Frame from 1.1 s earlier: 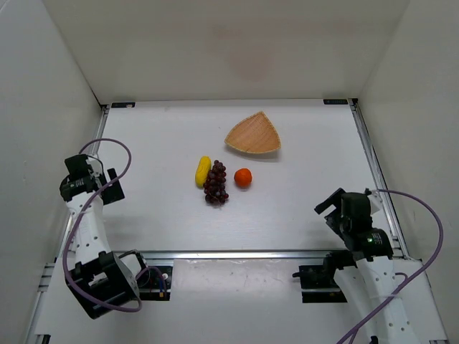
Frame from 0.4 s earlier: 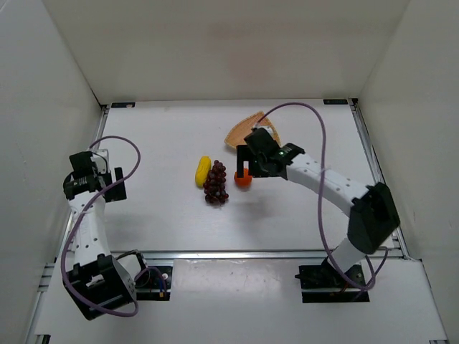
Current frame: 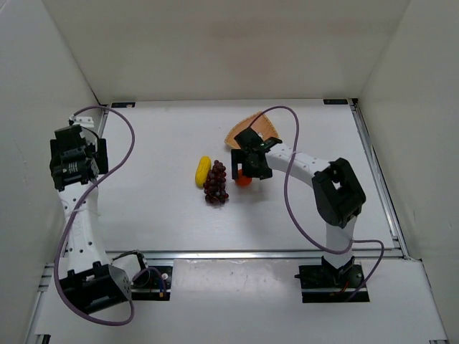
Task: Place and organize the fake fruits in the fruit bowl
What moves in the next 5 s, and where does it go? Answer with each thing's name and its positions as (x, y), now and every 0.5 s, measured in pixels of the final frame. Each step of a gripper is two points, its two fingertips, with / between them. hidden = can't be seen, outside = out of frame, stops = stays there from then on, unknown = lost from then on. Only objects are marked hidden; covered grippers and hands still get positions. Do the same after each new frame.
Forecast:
orange fake fruit: (243, 177) (247, 168) (253, 147) (256, 135) stops
yellow oblong fake fruit: (203, 171) (203, 171) (203, 171) (203, 171) (201, 169) (199, 168) hidden (242, 134) (246, 129) stops
robot's left gripper: (65, 167)/(96, 166) (119, 164)/(144, 171) (167, 167)/(187, 178) (184, 166)/(202, 176) (191, 175)/(204, 182) (189, 163)/(200, 169) (225, 118)/(235, 125) (229, 129)/(244, 143) (202, 109)/(222, 124) (125, 133)/(150, 140) (125, 141)/(151, 146)
robot's right gripper: (236, 179)/(259, 178) (239, 179)/(254, 179) (247, 118)/(262, 121) (248, 136)/(268, 139) (254, 132)/(276, 135) (271, 142)/(293, 150) (288, 153)/(309, 162) (288, 154)/(310, 163) (253, 169)/(275, 167) (199, 177)/(222, 174) (215, 191)/(228, 189)

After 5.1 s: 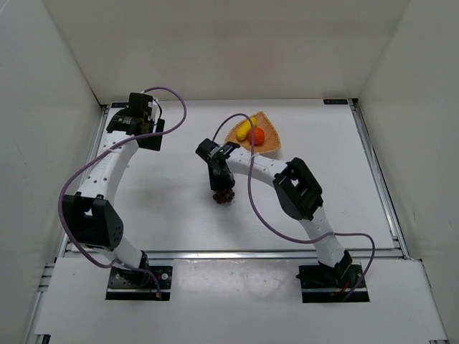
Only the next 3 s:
dark red grape bunch: (222, 183) (250, 137) (270, 123) (268, 135) stops
robot's left gripper: (126, 141)/(151, 146) (121, 146)/(147, 150) (120, 150)/(146, 154) (120, 153)/(145, 157) (108, 154)/(134, 155) (92, 179)/(119, 176) (94, 191)/(122, 187)
robot's right gripper: (218, 190)/(226, 189) (236, 152)/(245, 152) (264, 129)/(272, 130) (256, 134)/(277, 135) (286, 121)/(310, 127) (327, 185)/(349, 201) (323, 190)/(344, 206)

